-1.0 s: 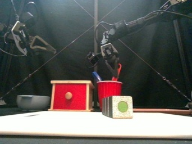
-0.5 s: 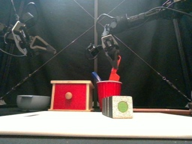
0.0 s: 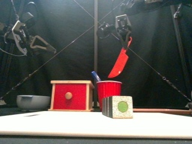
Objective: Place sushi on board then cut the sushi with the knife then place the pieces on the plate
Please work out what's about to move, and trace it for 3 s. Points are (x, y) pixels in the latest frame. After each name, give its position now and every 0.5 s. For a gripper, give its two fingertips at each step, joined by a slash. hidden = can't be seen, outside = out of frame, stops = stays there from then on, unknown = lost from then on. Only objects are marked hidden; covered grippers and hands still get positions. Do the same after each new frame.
red plastic knife: (121, 60) (124, 47) (118, 52) (113, 63) (109, 66) (107, 69) (106, 71)
robot's left gripper: (50, 47)/(50, 47) (53, 36)/(53, 36) (53, 31)/(51, 27) (63, 47)/(59, 35) (72, 62)/(70, 52) (78, 72)/(78, 63) (81, 74)/(79, 67)
robot's right gripper: (123, 46)/(123, 47) (132, 34)/(132, 35) (136, 42)/(135, 43) (132, 53)/(131, 54) (128, 54)/(128, 55) (127, 59)/(127, 60) (127, 58)/(127, 59)

